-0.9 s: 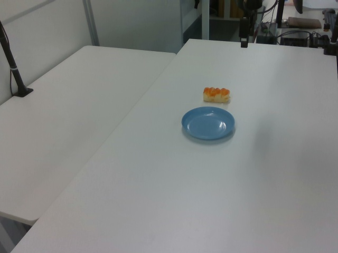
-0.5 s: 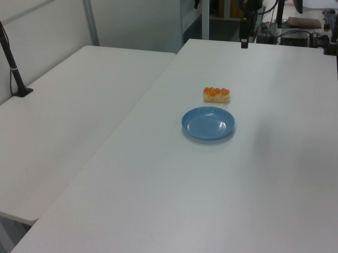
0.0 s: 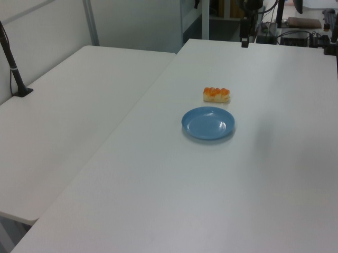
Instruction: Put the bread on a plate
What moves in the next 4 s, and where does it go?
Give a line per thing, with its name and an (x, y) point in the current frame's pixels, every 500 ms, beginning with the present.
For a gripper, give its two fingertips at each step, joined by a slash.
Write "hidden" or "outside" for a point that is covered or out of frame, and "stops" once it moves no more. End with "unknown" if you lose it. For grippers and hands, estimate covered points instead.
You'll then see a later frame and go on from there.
orange-topped bread roll: (217, 95) (217, 95) (217, 95) (217, 95) (217, 95) (213, 92) (214, 94) (212, 111) (211, 120)
gripper: (251, 36)/(245, 47) (252, 33)/(246, 44) (240, 42)/(234, 52) (230, 67)/(224, 77) (220, 88)/(214, 98) (212, 95)/(209, 100) (212, 94)/(210, 98) (210, 115)/(207, 120) (211, 118)/(205, 125)

